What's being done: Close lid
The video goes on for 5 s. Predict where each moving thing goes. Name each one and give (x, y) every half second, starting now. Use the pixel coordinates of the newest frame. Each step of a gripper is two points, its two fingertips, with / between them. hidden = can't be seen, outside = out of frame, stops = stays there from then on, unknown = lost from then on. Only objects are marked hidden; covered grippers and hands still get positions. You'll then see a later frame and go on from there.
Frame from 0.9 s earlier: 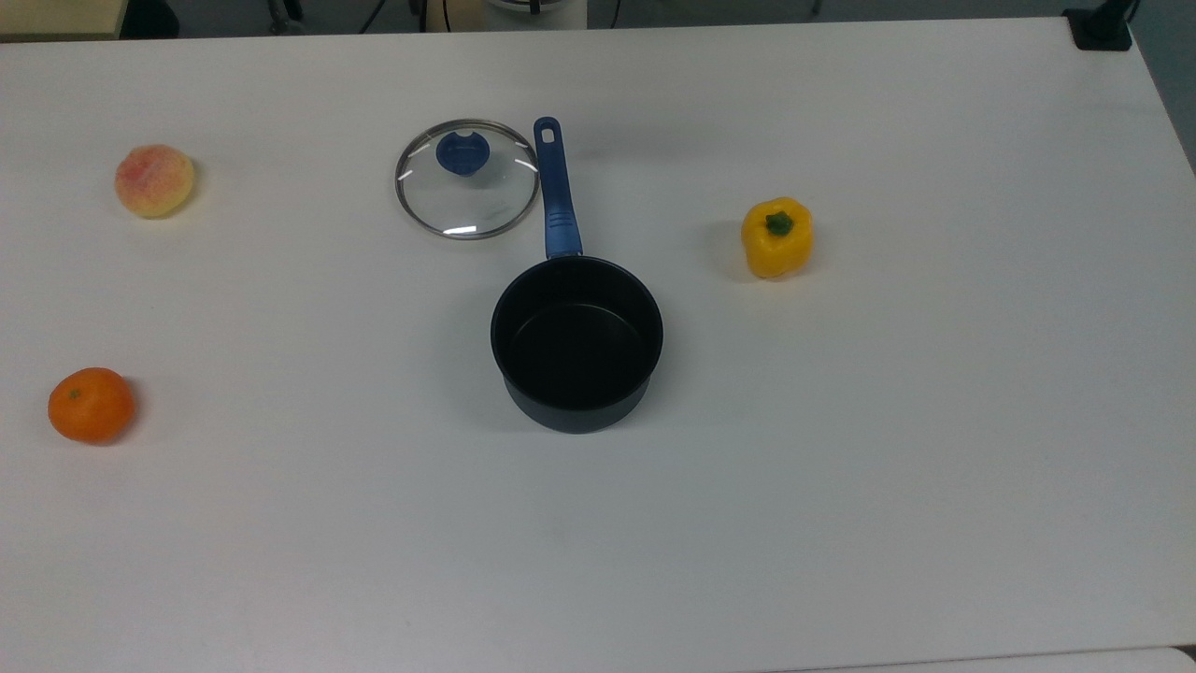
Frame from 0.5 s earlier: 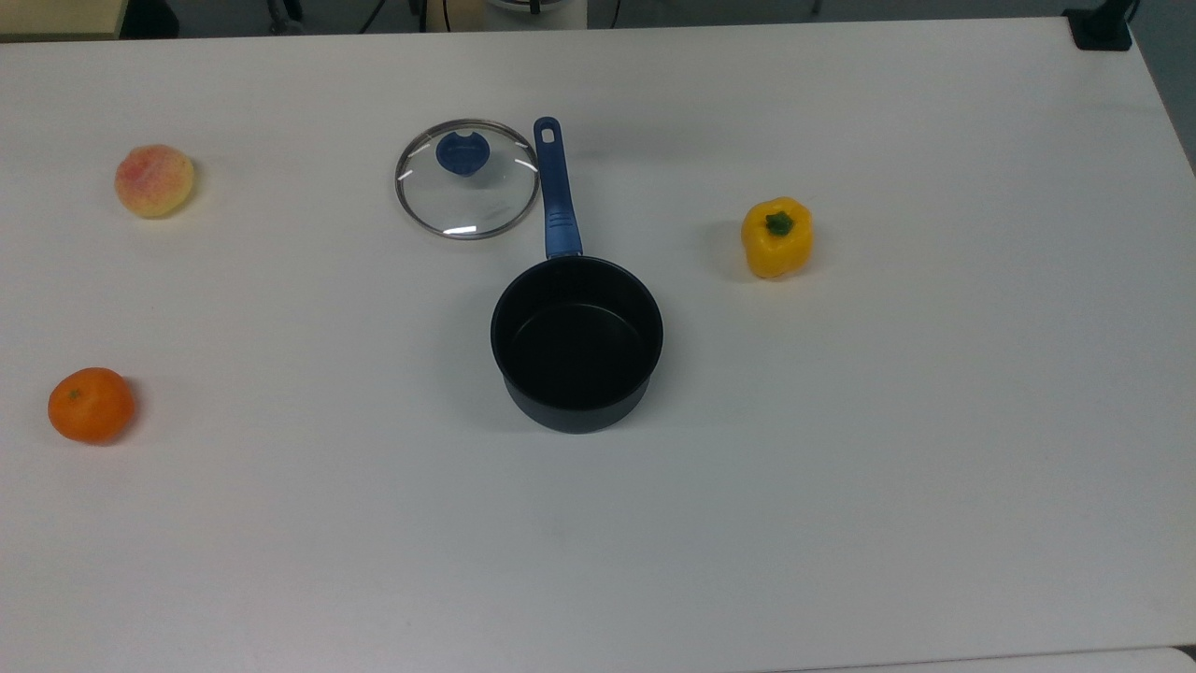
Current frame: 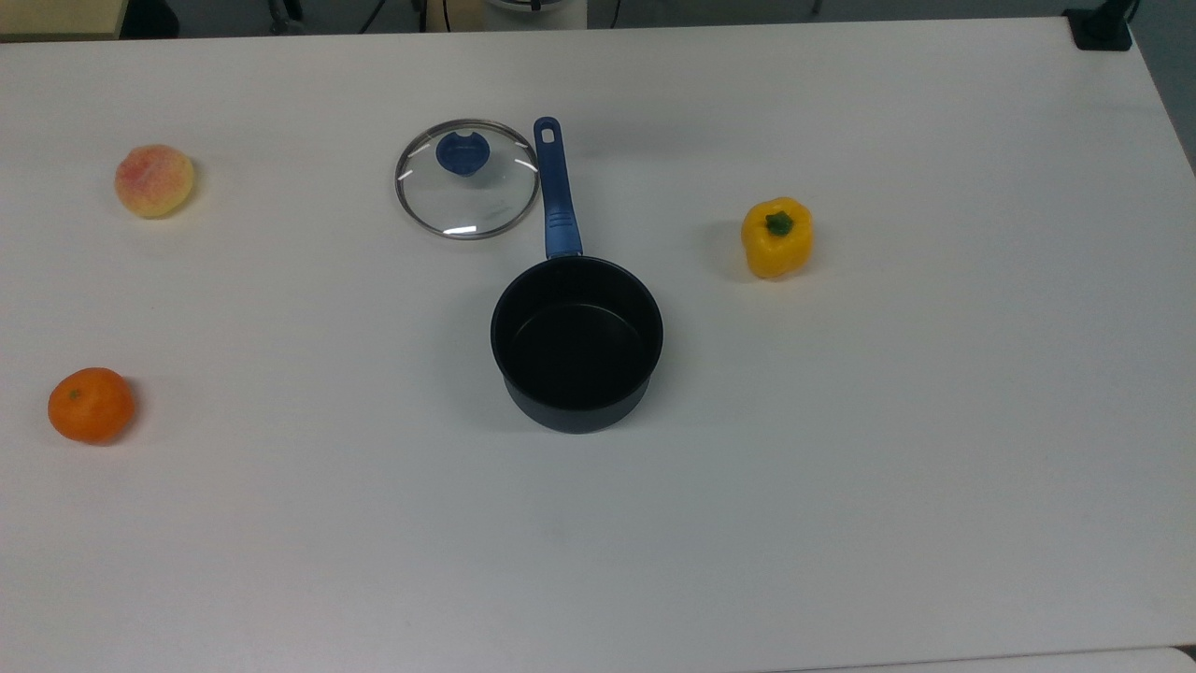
glass lid with blue knob: (467, 179) (467, 179) (467, 179) (467, 179) (467, 179) (467, 179) (464, 179) (462, 179) (442, 161) (407, 130) (481, 184)
black two-finger robot gripper: outside outside (437, 30)/(531, 9) (428, 85)/(516, 68) (412, 131)/(498, 120) (414, 151)/(498, 140) (426, 168)/(495, 158) (431, 172)/(491, 163) (408, 153)/(471, 146) (366, 118)/(438, 111) (433, 172)/(509, 165)

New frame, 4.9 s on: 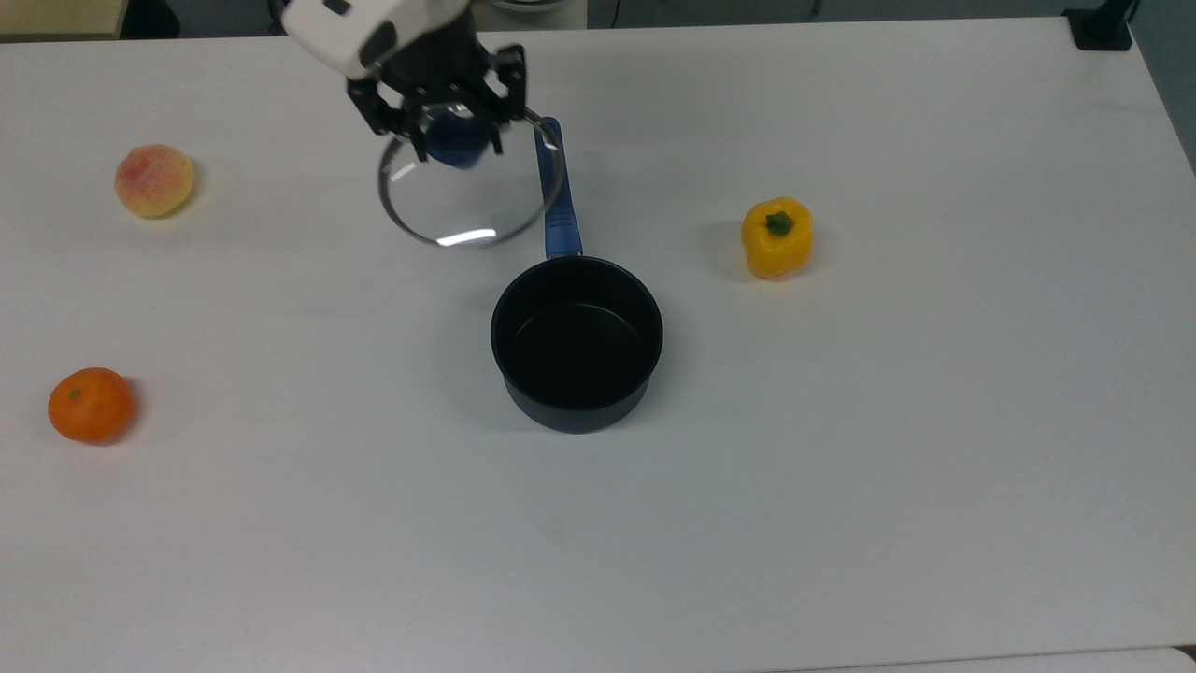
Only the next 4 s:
glass lid with blue knob: (471, 172) (548, 263) (585, 322) (578, 331) stops
black two-finger robot gripper: (422, 161)/(499, 153) (505, 250)/(579, 244) (548, 306)/(619, 303) (542, 315)/(612, 311) (540, 316)/(611, 312) (523, 303)/(616, 302) (484, 216)/(594, 216) outside outside

